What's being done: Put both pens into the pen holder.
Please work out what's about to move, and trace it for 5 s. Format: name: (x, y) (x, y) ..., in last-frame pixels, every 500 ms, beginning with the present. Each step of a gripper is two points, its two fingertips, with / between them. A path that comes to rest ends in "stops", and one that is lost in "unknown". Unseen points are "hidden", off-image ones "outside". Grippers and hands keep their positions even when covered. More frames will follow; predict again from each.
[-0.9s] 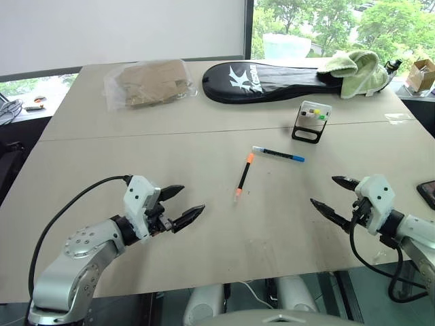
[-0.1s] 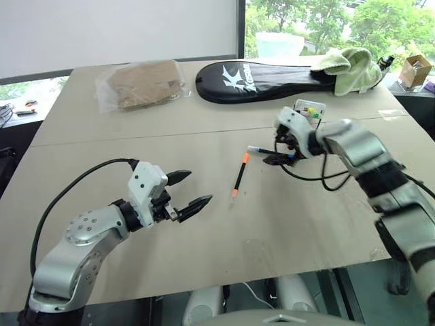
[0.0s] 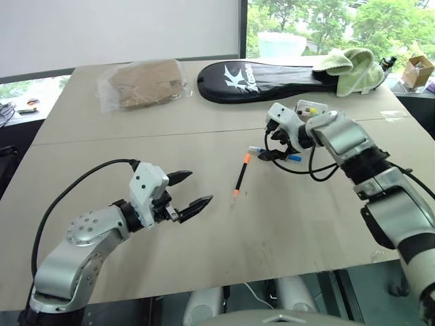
black pen with blue cap: (274, 153) (272, 155) (271, 157) (277, 121) (311, 70) (322, 69) (323, 72) (322, 81) (312, 118) (320, 120) (320, 120)
left gripper: (193, 173)/(213, 196) (191, 171)/(212, 196) (190, 170)/(212, 197) (194, 166)/(216, 193) (201, 155)/(221, 181) (203, 141)/(225, 168) (201, 134)/(225, 162) (201, 134)/(225, 162) (203, 134)/(226, 163) (211, 164)/(233, 181) (233, 173)/(253, 189)
right gripper: (258, 157)/(271, 137) (255, 155)/(264, 144) (254, 153)/(258, 149) (266, 109)/(270, 105) (309, 50)/(316, 48) (322, 48)/(329, 48) (324, 54)/(332, 52) (321, 69)/(329, 67) (307, 81)/(342, 73) (296, 151)/(322, 130) (292, 191)/(311, 163)

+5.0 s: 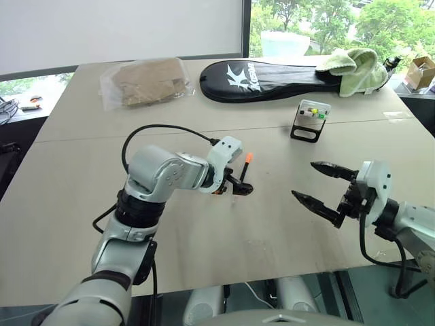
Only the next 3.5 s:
black pen with orange cap: (243, 177) (244, 172) (264, 166) (268, 170) (302, 128) (333, 84) (320, 93) (312, 103)
left gripper: (233, 173)/(253, 189) (237, 175)/(243, 180) (258, 173)/(261, 176) (263, 178)/(265, 182) (250, 150)/(261, 164) (237, 120)/(255, 144) (232, 122)/(250, 145) (229, 122)/(248, 144)
right gripper: (292, 191)/(311, 163) (296, 198)/(316, 174) (268, 159)/(288, 152) (268, 153)/(277, 151) (303, 114)/(310, 112) (334, 75)/(343, 72) (321, 82)/(329, 79) (310, 91)/(320, 89)

